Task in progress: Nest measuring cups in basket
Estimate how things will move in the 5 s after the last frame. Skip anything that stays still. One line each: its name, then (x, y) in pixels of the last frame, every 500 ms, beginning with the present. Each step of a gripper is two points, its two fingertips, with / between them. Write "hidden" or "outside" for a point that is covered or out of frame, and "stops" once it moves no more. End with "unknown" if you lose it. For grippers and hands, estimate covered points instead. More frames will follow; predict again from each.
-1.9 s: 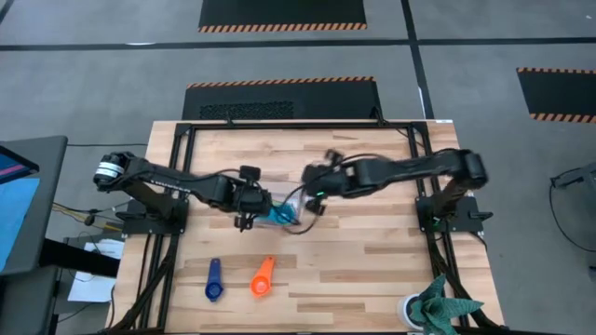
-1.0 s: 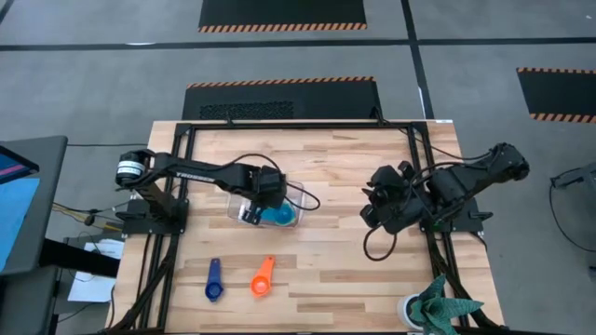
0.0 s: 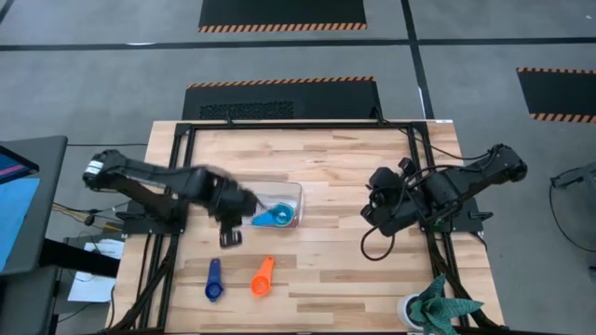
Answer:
robot's left gripper: (240, 222)/(240, 222) (234, 210)/(234, 210) (246, 206)/(246, 206) (246, 212)/(246, 212) (245, 221)/(245, 221) (243, 214)/(243, 214) (256, 268)/(256, 268) (252, 282)/(252, 282) (256, 289)/(255, 289) (254, 287)/(251, 292) (255, 287)/(248, 294)

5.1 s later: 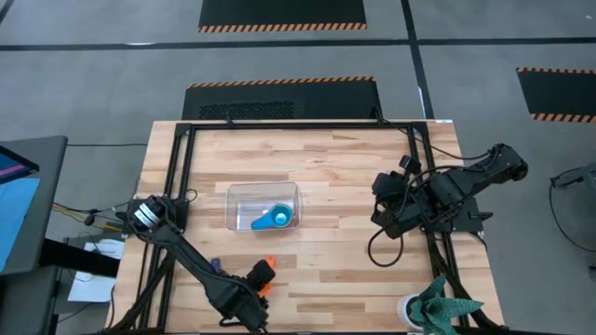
orange measuring cup: (263, 278) (263, 278) (262, 276) (273, 271) hidden (272, 208) (272, 214) stops
robot's left gripper: (257, 283)/(250, 290) (259, 290)/(252, 296) (256, 291)/(255, 292) (279, 287)/(279, 288) (287, 244)/(287, 244) (288, 207)/(288, 207) (289, 215)/(289, 215) (288, 214)/(289, 214) (287, 217)/(288, 218) stops

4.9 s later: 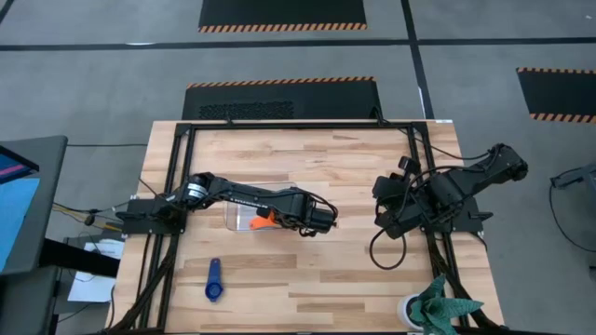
robot's left gripper: (286, 219)/(287, 219) (287, 219)/(292, 222) (284, 216)/(294, 220) (282, 205)/(285, 211) (258, 189)/(258, 190) (265, 204)/(265, 204) (267, 197)/(267, 197) (267, 206)/(267, 206) (262, 213)/(262, 213) (241, 217)/(241, 217) (203, 261)/(203, 261)

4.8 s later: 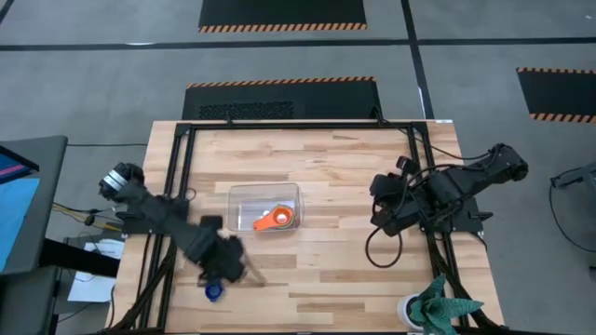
dark blue measuring cup: (214, 281) (214, 281) (214, 281) (214, 281) (214, 281) (214, 281) (214, 281) (213, 281) hidden hidden (272, 215)
robot's left gripper: (216, 250)/(216, 250) (204, 284)/(204, 284) (204, 286)/(201, 294) (211, 291)/(204, 302) (214, 292)/(205, 300) (214, 295)/(204, 302) (213, 289)/(204, 294) (221, 291)/(221, 291) (257, 251)/(257, 251) (285, 205)/(285, 205) (286, 218)/(286, 218)
robot's right gripper: (371, 187)/(375, 180) (362, 195)/(367, 189) (358, 215)/(362, 209) (359, 223)/(362, 216) (363, 227)/(367, 220) (368, 232)/(372, 226) (370, 235)/(374, 229) (370, 235)/(374, 229) (369, 231)/(374, 224) (373, 225)/(377, 218) (375, 223)/(379, 216)

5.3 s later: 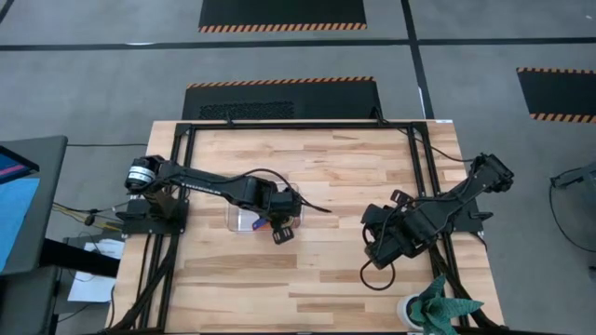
robot's left gripper: (285, 219)/(285, 219) (284, 218)/(285, 221) (277, 227)/(277, 230) (254, 256)/(254, 258) (244, 221)/(244, 223) (229, 211)/(228, 213) (228, 210)/(227, 212) (232, 209)/(231, 212) (226, 206)/(225, 209) (230, 201)/(229, 204) (230, 208)/(229, 210)
robot's right gripper: (375, 223)/(379, 216) (375, 223)/(379, 216) (375, 226)/(379, 219) (369, 238)/(368, 229) (362, 237)/(359, 228) (337, 222)/(334, 214) (349, 208)/(347, 201) (367, 204)/(364, 197) (373, 204)/(371, 198) (373, 195)/(372, 189) (371, 197)/(371, 191)

